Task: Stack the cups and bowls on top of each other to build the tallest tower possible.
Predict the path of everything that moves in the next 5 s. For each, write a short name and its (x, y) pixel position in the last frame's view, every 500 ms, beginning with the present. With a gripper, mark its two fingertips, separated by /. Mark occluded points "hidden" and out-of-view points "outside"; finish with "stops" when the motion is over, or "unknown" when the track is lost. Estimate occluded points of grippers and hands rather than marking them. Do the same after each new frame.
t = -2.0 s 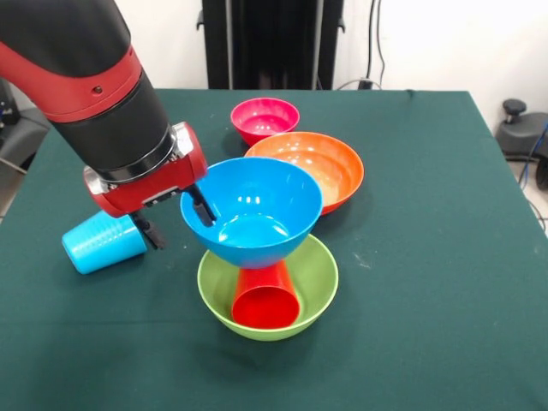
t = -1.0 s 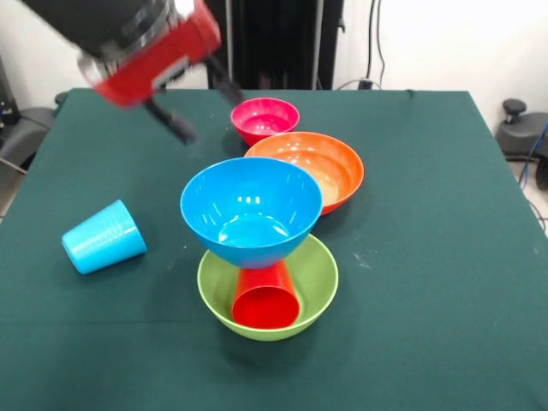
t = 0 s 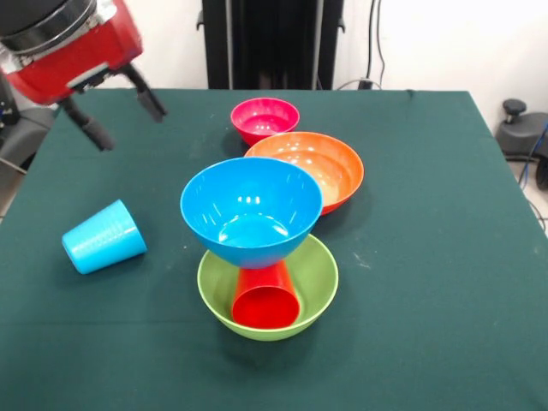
gripper: (155, 124)/(117, 145) (143, 140)/(106, 159) (152, 154)/(117, 173) (156, 165)/(121, 184) (155, 172)/(121, 190) (148, 190)/(112, 206) (148, 210)/(111, 226) (130, 214)/(90, 229) (126, 216)/(86, 231) (132, 221)/(93, 236) (134, 238)/(96, 252)

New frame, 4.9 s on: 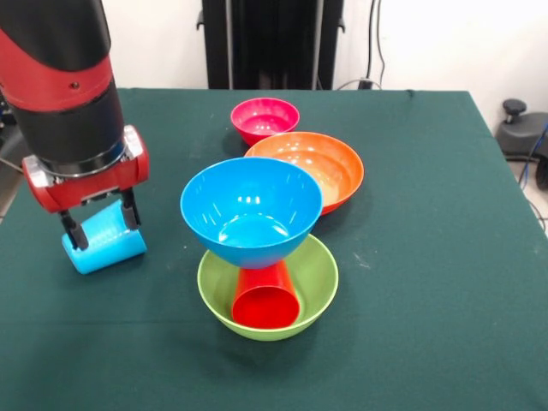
blue bowl: (252, 212) (252, 212) (278, 202) (285, 198) stops
red cup: (265, 290) (265, 290) (277, 290) stops
gripper: (132, 231)/(94, 246) (163, 260)/(130, 275) (199, 252)/(170, 268) (212, 242)/(184, 258) (212, 241)/(184, 258) (224, 233)/(196, 250) (232, 213)/(201, 233) (230, 209)/(195, 231) (227, 215)/(188, 239) (282, 231)/(242, 256) (354, 255)/(316, 281)

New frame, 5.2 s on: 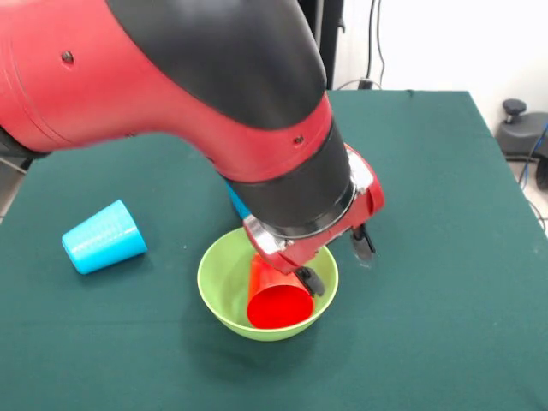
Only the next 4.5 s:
blue bowl: (287, 197) (287, 197) (287, 197) (287, 197) (287, 197) (287, 196) (292, 195) (309, 193) (364, 237) (367, 262)
red cup: (279, 289) (279, 289) (279, 289) (279, 289) (277, 290) (273, 289) (265, 282) (258, 259) (252, 246) (248, 227)
green bowl: (268, 283) (268, 283) (268, 283) (268, 283) (268, 283) (268, 282) (266, 278) (256, 270) (249, 255) (247, 255)
gripper: (365, 264)/(329, 290) (350, 275)/(314, 299) (321, 271)/(285, 294) (296, 274)/(262, 294) (306, 280)/(274, 300) (316, 289)/(286, 307) (313, 284)/(284, 301) (291, 248)/(291, 248) (283, 233)/(283, 233) (277, 210)/(277, 210)

